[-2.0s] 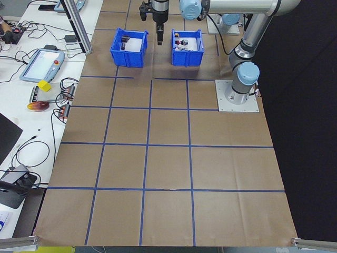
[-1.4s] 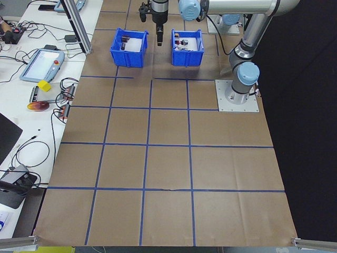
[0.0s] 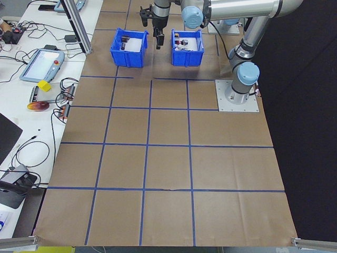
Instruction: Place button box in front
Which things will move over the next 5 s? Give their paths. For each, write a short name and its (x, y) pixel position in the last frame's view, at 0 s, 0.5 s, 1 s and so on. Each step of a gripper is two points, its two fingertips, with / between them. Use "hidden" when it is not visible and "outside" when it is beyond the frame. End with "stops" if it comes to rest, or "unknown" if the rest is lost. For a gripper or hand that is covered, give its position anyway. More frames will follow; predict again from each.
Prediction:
blue bin with push buttons: (187, 48) (187, 48) (187, 48) (187, 48) (187, 48) (187, 48) (187, 48) (186, 47) (183, 46) (168, 46) (154, 45)
blue bin with white foam and dark parts: (129, 48) (129, 48) (129, 48) (129, 48) (129, 48) (129, 48) (129, 46) (127, 39) (126, 32) (134, 23) (142, 14)
left gripper: outside outside outside (141, 33)/(155, 35) (139, 37)/(153, 40) (138, 42)/(152, 45) (138, 40)/(150, 42) (137, 29)/(144, 30) (136, 18)/(139, 19) outside outside
right gripper: (158, 49)/(162, 45) (174, 52)/(182, 48) (185, 47)/(195, 44) (194, 41)/(207, 40) (197, 42)/(211, 41) (195, 44)/(208, 44) (195, 45)/(206, 44) (196, 44)/(203, 44) (195, 43)/(199, 43) (181, 43)/(184, 43) (167, 43)/(170, 43)

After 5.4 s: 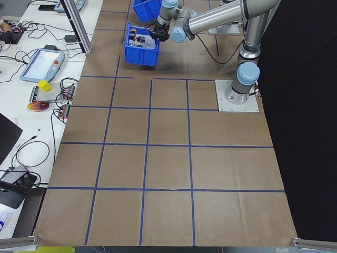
blue bin with push buttons: (142, 45) (138, 44) (134, 43) (133, 44) (132, 43) (132, 45) stops
blue bin with white foam and dark parts: (148, 7) (150, 6) (151, 5) (151, 4) (152, 4) (155, 4) (158, 4) (165, 11) (170, 19) (174, 27) (175, 32)
right gripper: (156, 43)/(159, 43) (151, 42)/(154, 42) (146, 41)/(150, 41) (145, 41)/(148, 41) (144, 41)/(147, 41) (147, 39)/(156, 40) (151, 37)/(165, 39) (165, 37)/(171, 34) (168, 36)/(171, 32) (166, 36)/(168, 32) (165, 38)/(166, 33)

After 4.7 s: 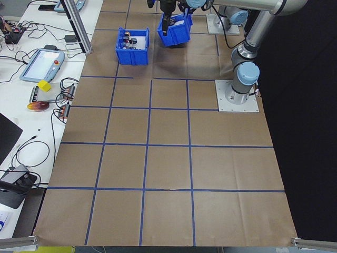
blue bin with white foam and dark parts: (175, 30) (174, 33) (174, 37) (174, 39) (175, 41) stops
left gripper: (185, 17)/(187, 17) (185, 21)/(188, 21) (185, 25)/(188, 25) (186, 28)/(189, 28) (187, 31)/(190, 31) (188, 34)/(191, 34) outside outside outside outside outside
right gripper: (165, 36)/(166, 32) (165, 38)/(166, 34) (164, 41)/(165, 37) (164, 43)/(165, 39) (164, 45)/(166, 41) stops

